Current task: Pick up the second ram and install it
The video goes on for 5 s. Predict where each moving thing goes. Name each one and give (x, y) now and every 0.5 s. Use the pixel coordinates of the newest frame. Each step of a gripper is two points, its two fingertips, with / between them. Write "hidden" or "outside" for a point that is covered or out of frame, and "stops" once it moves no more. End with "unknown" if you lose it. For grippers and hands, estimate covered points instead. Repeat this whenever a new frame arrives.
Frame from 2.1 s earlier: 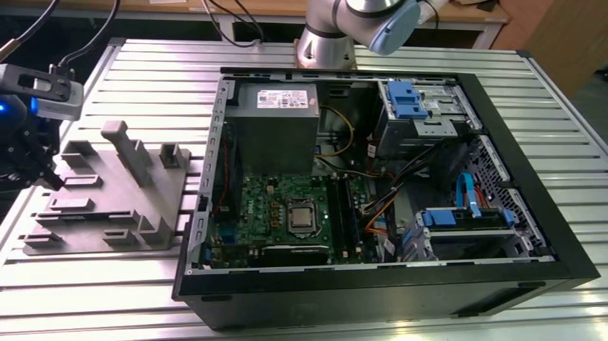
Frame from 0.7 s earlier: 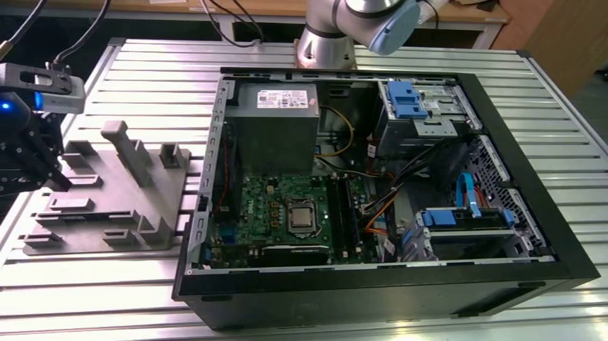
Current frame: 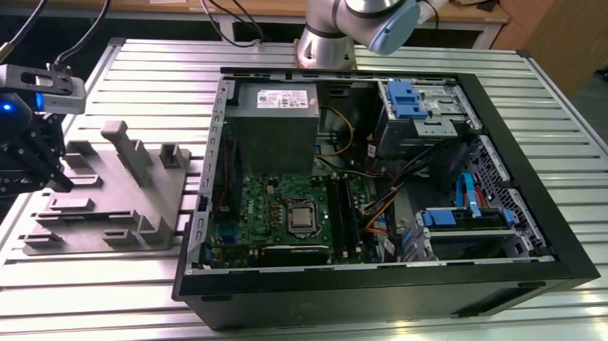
gripper: (69, 201)/(69, 201) (70, 202)/(70, 202) (70, 204)/(70, 204) (70, 205)/(70, 205) (70, 206)/(70, 206) (72, 208)/(72, 208) (74, 211)/(74, 211) (75, 213)/(75, 213) (77, 216)/(77, 216) stops

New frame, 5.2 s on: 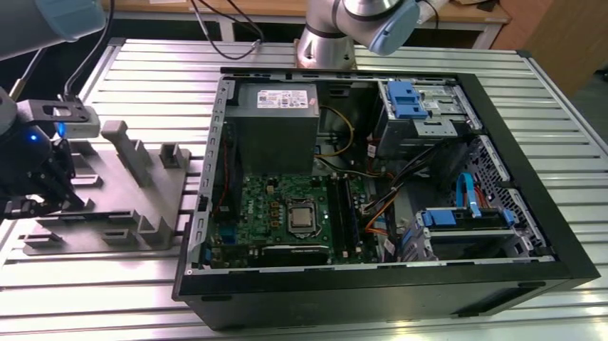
gripper: (80, 219)/(80, 219) (82, 221)/(82, 221) (82, 220)/(82, 221) (83, 216)/(80, 226) (85, 214)/(80, 229) (88, 216)/(83, 231) stops

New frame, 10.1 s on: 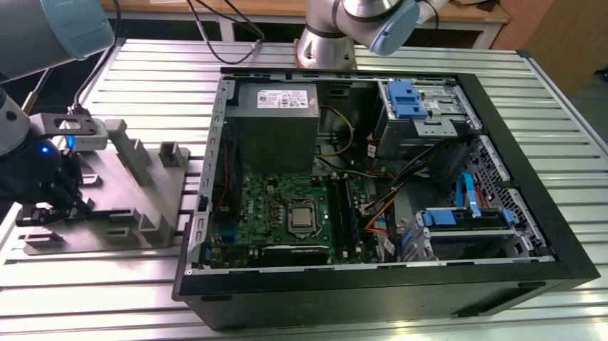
dark RAM stick: (85, 217) (85, 216) (84, 215) (84, 215) (84, 215) (83, 214) (83, 213) (81, 210) (78, 207) (75, 202) (72, 197)
gripper: (87, 224)/(87, 225) (86, 223)/(86, 224) (86, 223)/(86, 224) (86, 223)/(86, 223) (86, 223)/(86, 223) (86, 223)/(86, 223) (85, 222)/(85, 223) (82, 219)/(82, 220) (79, 215)/(79, 216) (75, 211)/(74, 211) (70, 206)/(70, 207)

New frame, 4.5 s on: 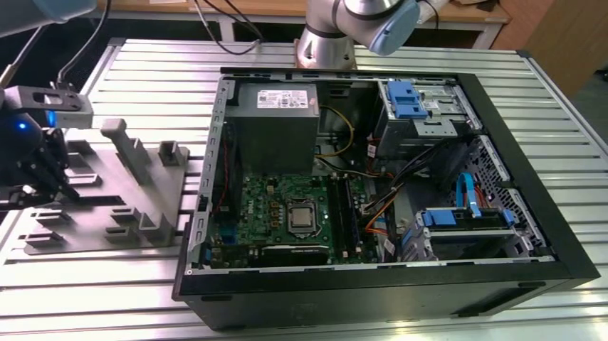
dark RAM stick: (75, 202) (72, 197) (68, 192) (60, 185) (52, 177) (45, 169) (37, 161) (29, 153) (19, 145) (12, 137) (7, 130)
gripper: (75, 211)/(74, 211) (70, 206)/(70, 207) (64, 201)/(64, 202) (57, 194)/(57, 195) (50, 187)/(49, 188) (41, 179)/(41, 180) (33, 172)/(33, 173) (25, 164)/(25, 165) (17, 157)/(17, 157) (9, 149)/(9, 150) (1, 141)/(0, 142)

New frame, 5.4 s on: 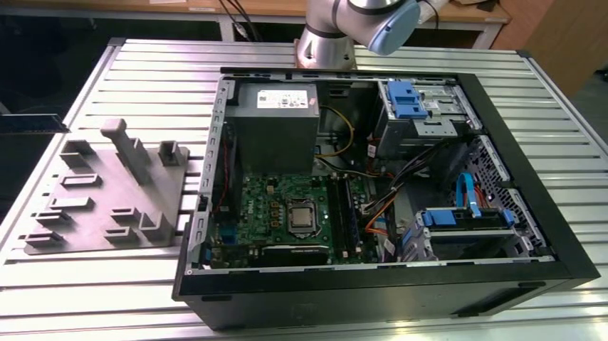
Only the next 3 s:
dark RAM stick: (3, 124) (5, 124) (8, 124) (10, 124) (18, 124) (27, 124) (36, 124)
gripper: outside outside (0, 137)/outside (5, 137)/(4, 138) (5, 136)/(5, 138) (15, 136)/(14, 137) (30, 136)/(29, 137)

